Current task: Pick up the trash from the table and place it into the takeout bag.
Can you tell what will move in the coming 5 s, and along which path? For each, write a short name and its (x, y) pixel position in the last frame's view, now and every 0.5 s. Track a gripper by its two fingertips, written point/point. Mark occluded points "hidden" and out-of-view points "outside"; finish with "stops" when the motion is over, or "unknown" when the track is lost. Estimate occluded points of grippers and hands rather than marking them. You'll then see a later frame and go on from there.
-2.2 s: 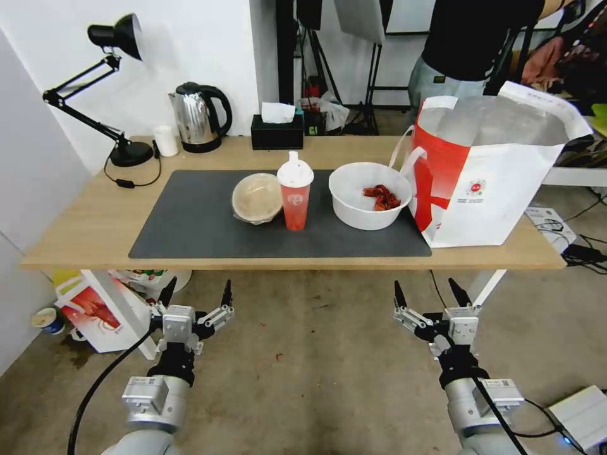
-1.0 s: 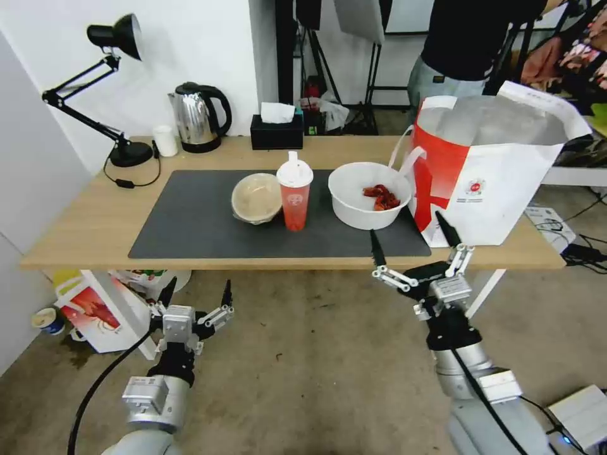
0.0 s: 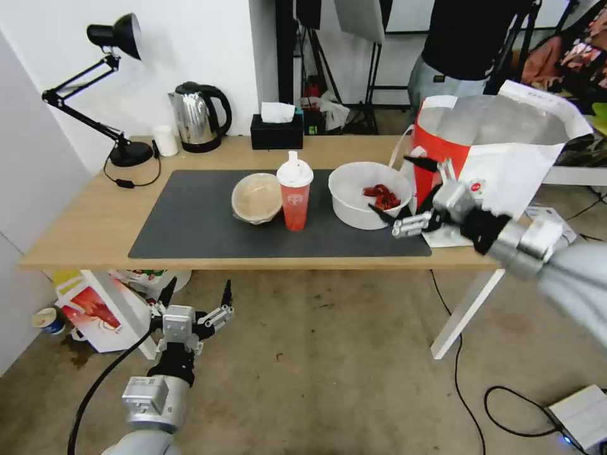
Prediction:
robot's right gripper: (402, 155)/(369, 201) (402, 147)/(384, 197) (385, 143)/(384, 191) (372, 156)/(371, 197) (367, 165)/(359, 201) (366, 181)/(354, 211) (368, 187)/(358, 217) (369, 194)/(361, 223) (363, 198)/(356, 226) stops

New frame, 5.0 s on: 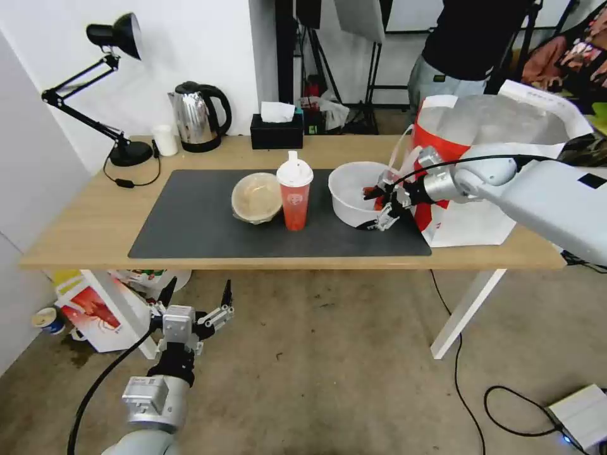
white plastic bowl with food scraps: (370, 195) (370, 195) (370, 195) (370, 194) (372, 193) (373, 191) (359, 157) (348, 123) (348, 89) (347, 55) (374, 52)
robot's right gripper: (365, 200)/(358, 228) (368, 200)/(361, 228) (365, 205)/(360, 224) (363, 214)/(361, 220) (363, 219)/(363, 219) (359, 208)/(359, 208) (343, 166)/(343, 166) (328, 133)/(328, 134) (325, 92)/(324, 92) (324, 63)/(324, 63) (357, 60)/(357, 60)

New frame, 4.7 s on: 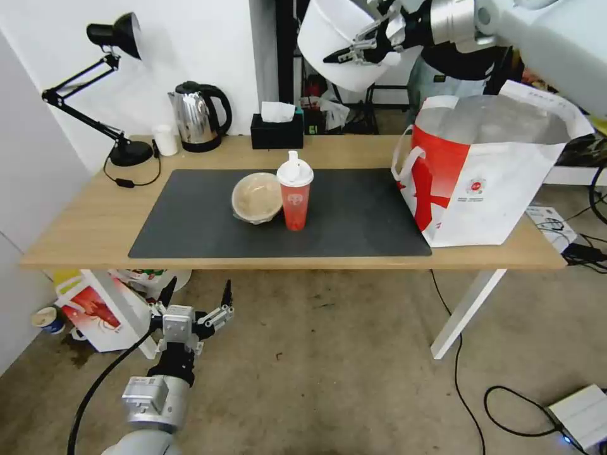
white plastic bowl with food scraps: (347, 42) (393, 58) (438, 75) (484, 92) (474, 105) (466, 119) (465, 129) hidden hidden hidden hidden
robot's right gripper: (326, 59)/(326, 59) (383, 66)/(382, 66) (449, 86)/(449, 86) (462, 112)/(461, 112) (451, 124)/(451, 125) (444, 130)/(444, 130) (449, 119)/(440, 130) (458, 108)/(441, 128) (466, 48)/(445, 73) outside (434, 54)/(381, 63)

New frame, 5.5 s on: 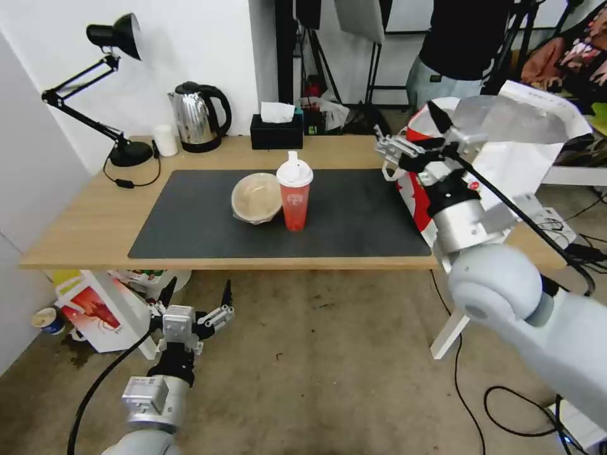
robot's right gripper: (437, 107)/(384, 110) (455, 159)/(396, 165) (443, 176)/(382, 188) (414, 232)/(358, 254) (383, 251)/(331, 288) (384, 268)/(334, 299) (406, 284)/(353, 303) (419, 279)/(365, 293) (422, 278)/(368, 290) (426, 269)/(370, 280) (433, 170)/(372, 186)

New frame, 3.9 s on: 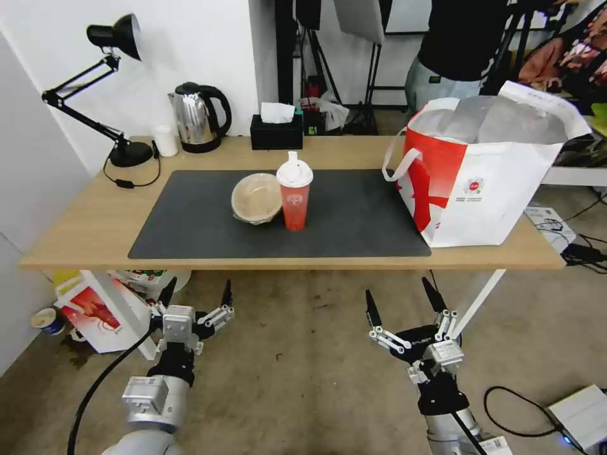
robot's right gripper: (422, 279)/(368, 291) (424, 275)/(369, 286) (439, 182)/(376, 197) (360, 165)/(315, 194) (341, 196)/(301, 220) (336, 204)/(296, 225) (346, 198)/(307, 212) (340, 187)/(303, 199) (333, 188)/(298, 199) (326, 189)/(292, 200) (320, 186)/(287, 196)

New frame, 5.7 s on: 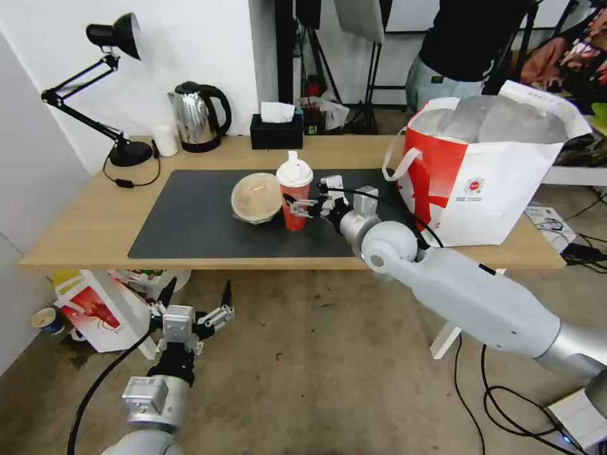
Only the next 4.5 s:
red drink cup with white lid: (295, 192) (297, 191) (300, 186) (303, 177) (321, 125) (379, 62) (435, 58) (477, 66) (490, 81) (497, 96)
robot's right gripper: (315, 185)/(283, 195) (308, 187)/(280, 194) (304, 188)/(291, 192) (301, 174)/(299, 174) (316, 127)/(314, 127) (385, 47)/(382, 47) (436, 60)/(434, 60) (477, 73)/(475, 74) (489, 93)/(487, 93) (493, 101)/(491, 101)

